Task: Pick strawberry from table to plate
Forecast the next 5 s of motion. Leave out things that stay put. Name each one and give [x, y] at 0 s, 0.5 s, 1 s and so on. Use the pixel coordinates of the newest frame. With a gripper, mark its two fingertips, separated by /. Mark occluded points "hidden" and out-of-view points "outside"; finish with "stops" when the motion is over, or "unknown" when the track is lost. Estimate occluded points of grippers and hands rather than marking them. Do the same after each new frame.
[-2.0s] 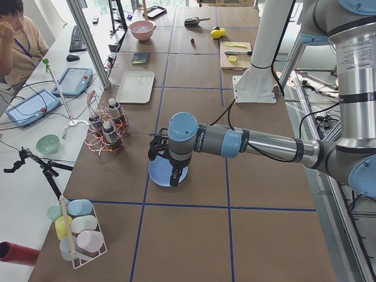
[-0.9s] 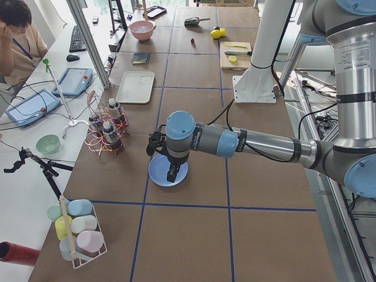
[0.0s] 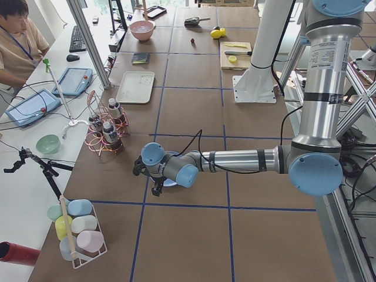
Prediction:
blue plate: [168, 170] [168, 169] [168, 162] [170, 155] [171, 148] [177, 117] [184, 95] [191, 85] [194, 84] stops
robot's left gripper: [160, 192]/[167, 175] [161, 194]/[168, 178] [165, 194]/[171, 179] [167, 189]/[170, 183] [166, 169]/[166, 168] [167, 132]/[167, 131] [188, 100]/[188, 100] [193, 96]/[193, 95] stops

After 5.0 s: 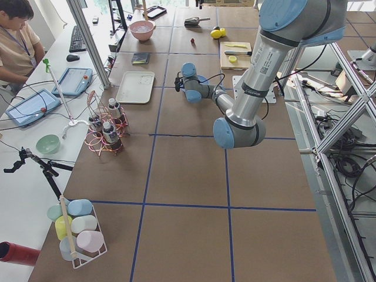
red strawberry: [193, 41] [193, 41] [193, 41] [193, 41] [193, 41] [193, 41] [193, 41] [193, 41] [192, 41] [192, 40] [196, 54]
robot's left gripper: [195, 96]/[195, 95] [192, 96]/[192, 88] stops
robot's right gripper: [200, 10]/[197, 8] [199, 20]/[197, 17] [198, 33]/[198, 29] [199, 41]/[198, 36] [195, 44]/[195, 38] [194, 45]/[194, 39] [194, 45]/[193, 40] [193, 45]/[192, 39] [192, 44]/[192, 40] [191, 42]/[190, 40] [193, 49]/[193, 47]

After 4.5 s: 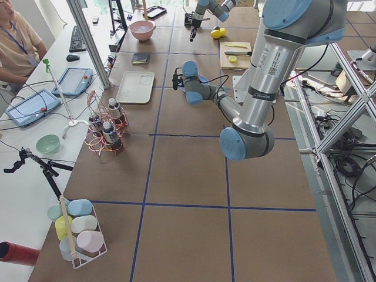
red strawberry: [192, 40] [196, 55] [201, 69] hidden hidden hidden hidden hidden hidden [197, 84] [197, 84]
robot's left gripper: [192, 98]/[192, 88] [190, 97]/[190, 87] [188, 103]/[188, 93] [188, 107]/[189, 96] [188, 106]/[189, 96] [188, 106]/[189, 95] [188, 106]/[189, 95] [188, 107]/[189, 97] [185, 119]/[187, 108] [178, 147]/[183, 137] [167, 175]/[175, 164]
robot's right gripper: [191, 42]/[190, 40] [193, 50]/[193, 49] [200, 69]/[201, 68] [200, 83]/[201, 82] [196, 85]/[198, 84] [196, 86]/[197, 84] [195, 86]/[197, 84] [192, 77]/[197, 72] [192, 49]/[195, 44] [191, 28]/[190, 23] [193, 13]/[192, 8]

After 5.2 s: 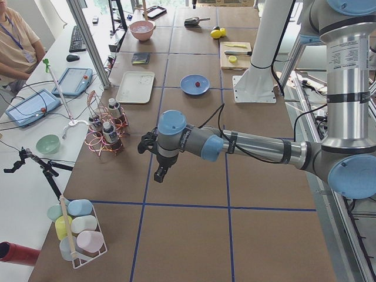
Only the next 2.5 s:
robot's left gripper: [161, 181]/[169, 168] [159, 183]/[167, 165] [161, 185]/[169, 167] [170, 189]/[177, 171] [174, 187]/[181, 167] [172, 186]/[179, 166]

